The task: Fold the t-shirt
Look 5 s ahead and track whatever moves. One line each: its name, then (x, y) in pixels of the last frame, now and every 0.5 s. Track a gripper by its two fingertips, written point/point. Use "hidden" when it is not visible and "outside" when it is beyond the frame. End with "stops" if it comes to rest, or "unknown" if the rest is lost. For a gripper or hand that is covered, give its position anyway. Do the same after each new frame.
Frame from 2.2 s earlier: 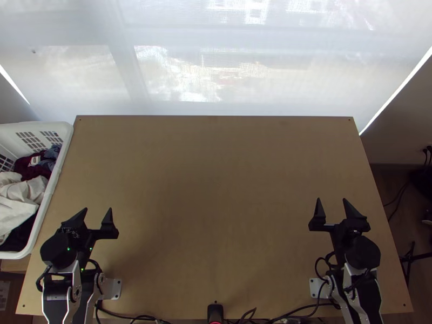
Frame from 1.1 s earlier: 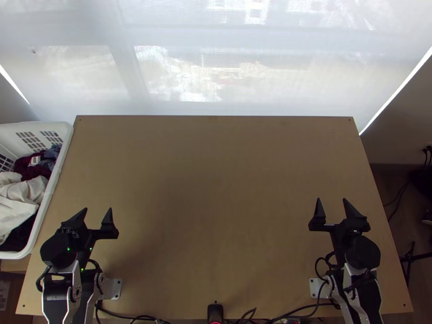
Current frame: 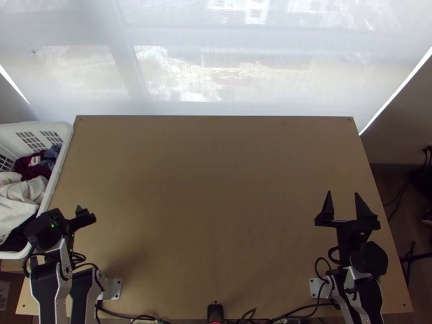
white printed t-shirt: (18, 201) (18, 201) (18, 201) (18, 201) (18, 200) (17, 192) (25, 175) (80, 179) (135, 183) (184, 192) (198, 208)
robot's left gripper: (56, 214)/(83, 206) (17, 213)/(42, 195) outside/(15, 183) outside/(19, 196) (6, 205)/(21, 195) (2, 196)/(2, 196) outside (76, 98)/(76, 98) (171, 142)/(171, 142) (245, 209)/(245, 209) (245, 198)/(260, 225)
robot's right gripper: (325, 191)/(354, 192) (334, 176)/(367, 175) (321, 166)/(354, 158) (320, 181)/(352, 169) (321, 191)/(351, 178) (319, 196)/(348, 182) (315, 194)/(344, 180) (314, 194)/(343, 179) (317, 196)/(346, 181) (325, 197)/(356, 184) (325, 195)/(356, 182)

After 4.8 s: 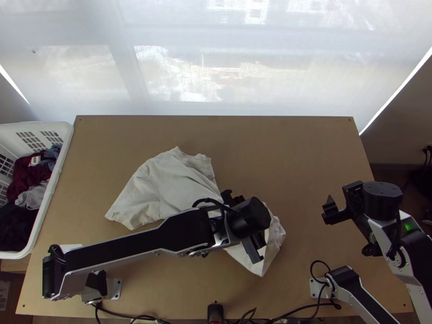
white printed t-shirt: (198, 208) (198, 208) (198, 208) (198, 208) (198, 208) (199, 208) (200, 208) (201, 207) (208, 207) (222, 200) (234, 185)
robot's left gripper: (254, 211)/(264, 232) (214, 165)/(233, 189) (127, 146)/(154, 158) (73, 180)/(103, 181) (62, 205)/(91, 202) (60, 222)/(89, 216) (57, 229)/(86, 222) (56, 232)/(85, 225) (55, 222)/(84, 215) (77, 207)/(104, 205) (115, 191)/(138, 198)
robot's right gripper: (327, 196)/(357, 184) (318, 190)/(347, 176) (281, 180)/(304, 159) (218, 190)/(232, 163) (170, 203)/(180, 176) (139, 220)/(146, 195) (128, 231)/(134, 206) (133, 220)/(134, 218) (145, 183)/(145, 183) (197, 126)/(197, 126) (252, 90)/(252, 90)

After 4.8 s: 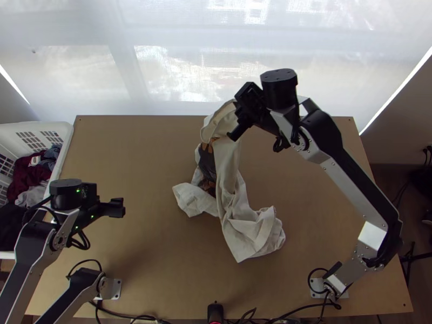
white printed t-shirt: (228, 191) (243, 177) (252, 177) (261, 177) (265, 174) (248, 162) (225, 150) (175, 135) (128, 128) (102, 149) (130, 147)
robot's left gripper: (99, 198)/(124, 201) (139, 184)/(160, 195) (174, 183)/(192, 197) (196, 176)/(212, 188) (213, 181)/(213, 181) (189, 154)/(189, 154) (154, 115)/(154, 115) (69, 70)/(69, 70) outside outside (82, 50)/(82, 50)
robot's right gripper: (230, 103)/(230, 102) (289, 78)/(289, 78) (334, 83)/(334, 83) (337, 92)/(337, 92) (339, 97)/(339, 97) (344, 91)/(344, 91) (321, 82)/(321, 82) (281, 58)/(281, 58) (240, 75)/(240, 75) (176, 112)/(176, 112) (193, 116)/(193, 116)

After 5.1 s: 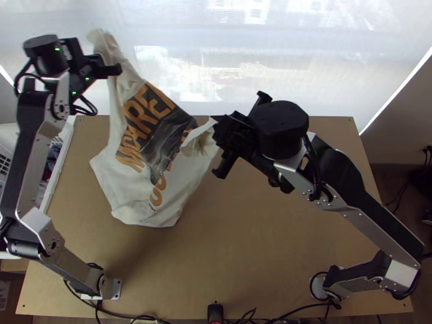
white printed t-shirt: (149, 148) (186, 174) (190, 178) (193, 178) (194, 177) (195, 177) (196, 176) (197, 176) (199, 173) (206, 169) (207, 170)
robot's left gripper: (113, 56)/(113, 56) (199, 104)/(199, 104) (234, 122)/(234, 122) (216, 117)/(232, 127) (160, 159)/(176, 173) (133, 196)/(148, 211) (142, 209)/(155, 224) (155, 219)/(165, 235) (164, 208)/(164, 208) (158, 170)/(159, 170) (153, 159)/(168, 172)
robot's right gripper: (209, 117)/(209, 117) (256, 154)/(256, 153) (270, 175)/(270, 175) (275, 181)/(275, 181) (277, 179)/(277, 178) (281, 175)/(281, 175) (283, 172)/(283, 172) (286, 169)/(286, 169) (289, 170)/(289, 170) (289, 173)/(289, 172) (289, 175)/(289, 175)

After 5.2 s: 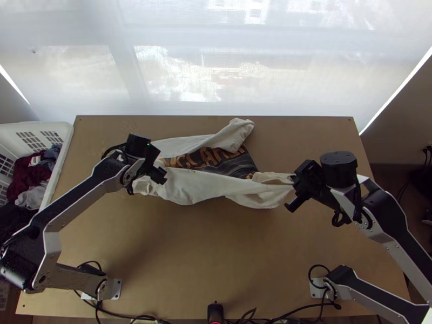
white printed t-shirt: (207, 170) (207, 170) (207, 170) (207, 170) (209, 168) (213, 164) (219, 158) (195, 165) (197, 170) (215, 174) (226, 204)
robot's left gripper: (145, 157)/(162, 170) (140, 195)/(157, 208) (155, 197)/(172, 208) (163, 192)/(175, 200) (170, 190)/(170, 190) (145, 174)/(145, 174) (105, 146)/(105, 146) (33, 115)/(33, 115) outside outside outside
robot's right gripper: (289, 175)/(289, 175) (288, 175)/(288, 175) (288, 175)/(288, 175) (290, 175)/(290, 175) (291, 175)/(291, 175) (297, 163)/(297, 163) (315, 136)/(315, 136) (365, 108)/(365, 108) outside outside outside

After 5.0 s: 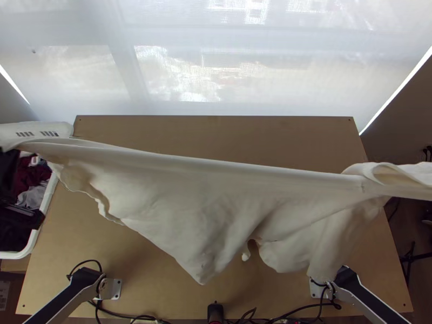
white printed t-shirt: (226, 204) (213, 197) (210, 189) (205, 182) (205, 178) (205, 175) (204, 175) (204, 178) (204, 184) (205, 189) (205, 190)
robot's left gripper: outside (80, 148)/(80, 148) (114, 134)/(114, 134) (119, 127)/(119, 127) (132, 126)/(132, 126) (138, 122)/(138, 122) (137, 124)/(137, 124) (133, 130)/(133, 130) (130, 140)/(130, 140) (136, 155)/(136, 155) (139, 165)/(139, 165)
robot's right gripper: outside (365, 122)/(365, 122) (308, 108)/(308, 108) (290, 97)/(290, 97) (282, 95)/(282, 95) (274, 96)/(274, 96) (271, 101)/(271, 101) (274, 107)/(274, 107) (276, 122)/(276, 122) (277, 142)/(277, 141) (275, 154)/(275, 154)

